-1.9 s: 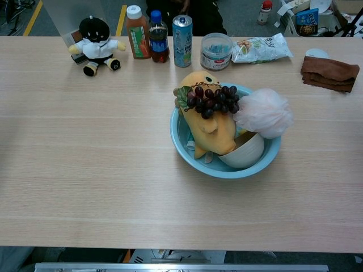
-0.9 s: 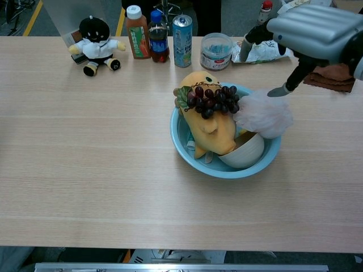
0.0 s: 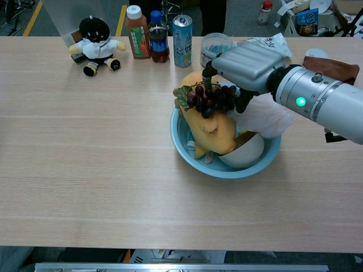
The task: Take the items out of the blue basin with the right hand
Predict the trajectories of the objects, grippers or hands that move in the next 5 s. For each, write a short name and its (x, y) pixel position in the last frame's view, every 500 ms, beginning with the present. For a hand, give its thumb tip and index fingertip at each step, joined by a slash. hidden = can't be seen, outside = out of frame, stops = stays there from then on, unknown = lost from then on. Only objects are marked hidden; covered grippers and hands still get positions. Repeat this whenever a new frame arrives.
bunch of dark purple grapes: (209, 100) (206, 99) (202, 101) (202, 107) (213, 109) (217, 105) (228, 74) (246, 29) (233, 23) (206, 43) (185, 76)
pale pink bath pouf: (263, 113) (263, 113) (260, 111) (256, 108) stops
five-fingered robot hand: (228, 113)/(208, 92) (218, 111)/(202, 90) (211, 111)/(196, 95) (211, 116)/(201, 99) (218, 118)/(210, 106) (223, 112)/(213, 101) (235, 80)/(224, 65) (253, 35)/(244, 14) (238, 25)/(228, 4) (228, 27)/(213, 1) (244, 50)/(216, 7)

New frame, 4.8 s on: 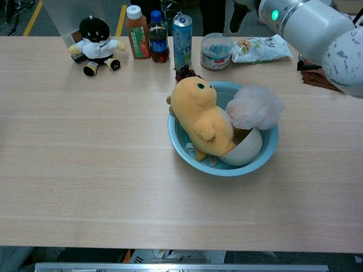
pale pink bath pouf: (255, 107) (255, 107) (254, 108) (253, 108) (265, 92) (290, 43) (263, 68) (244, 82) (242, 84) (242, 84) hidden
five-fingered robot hand: (233, 32)/(213, 0) (261, 78)/(221, 18) (271, 117)/(230, 70) (259, 127)/(225, 89) (263, 99)/(246, 79) (288, 51)/(274, 28) (283, 56)/(258, 7) (249, 79)/(212, 23) (223, 101)/(181, 54) (210, 113)/(169, 75) (201, 110)/(180, 87)

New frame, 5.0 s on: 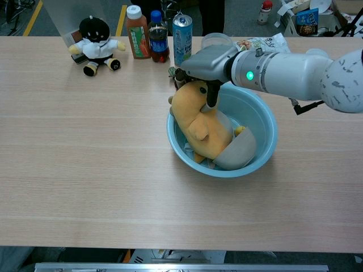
bunch of dark purple grapes: (183, 78) hidden (186, 79) (186, 79) (187, 79) (192, 78) stops
yellow plush toy: (201, 121) (201, 86) (179, 55) (161, 44) (146, 43) (127, 77) (121, 83) stops
five-fingered robot hand: (201, 110)/(180, 87) (205, 71)/(183, 41) (183, 41)/(161, 12) (165, 33)/(142, 3) (157, 21)/(134, 0) (166, 25)/(149, 12) (189, 79)/(176, 72) (221, 123)/(206, 115) (243, 148)/(225, 138) (254, 158)/(239, 148) (247, 156)/(235, 147)

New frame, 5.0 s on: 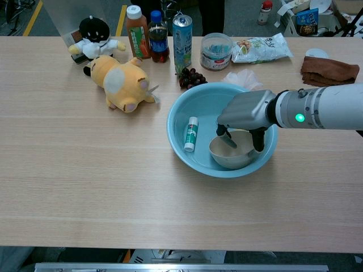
beige bowl: (234, 150) (234, 150) (227, 144) (220, 150) (216, 126) (205, 61) (196, 57) (183, 80) (172, 94) stops
five-fingered robot hand: (247, 156)/(235, 147) (248, 160)/(238, 153) (241, 154)/(234, 149) (238, 150)/(233, 147) (235, 126)/(231, 122) (225, 61)/(220, 53) (211, 52)/(204, 42) (204, 56)/(187, 35) (206, 70)/(181, 51) (212, 117)/(190, 110) (206, 139)/(186, 134)

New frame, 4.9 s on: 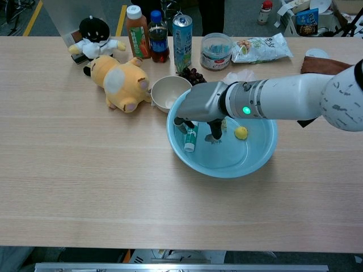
green and white glue stick: (191, 134) (191, 134) (191, 134) (191, 134) (192, 135) (212, 138) (224, 142) (227, 143) stops
five-fingered robot hand: (205, 138)/(185, 133) (210, 144)/(189, 137) (218, 147)/(180, 132) (215, 145)/(179, 130) (218, 147)/(181, 132) (222, 145)/(183, 130) (232, 144)/(194, 132) (238, 147)/(198, 134) (240, 150)/(199, 136) (233, 149)/(197, 135) (229, 144)/(195, 128)

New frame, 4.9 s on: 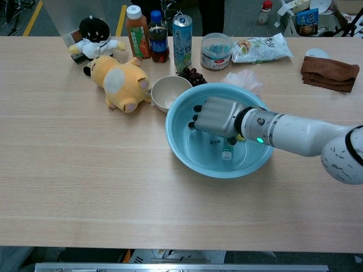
green and white glue stick: (228, 143) (228, 143) (228, 143) (228, 143) (226, 142) (219, 140) (216, 138) (216, 138) (216, 138) (211, 136) (201, 104)
five-fingered robot hand: (225, 146)/(192, 130) (247, 138)/(206, 121) (249, 144)/(210, 131) (247, 148)/(209, 137) (234, 147)/(199, 135) (221, 143)/(190, 129) (221, 143)/(198, 133) (220, 143)/(203, 135) (219, 144)/(205, 137) (213, 143)/(202, 136) (201, 113)/(191, 102)

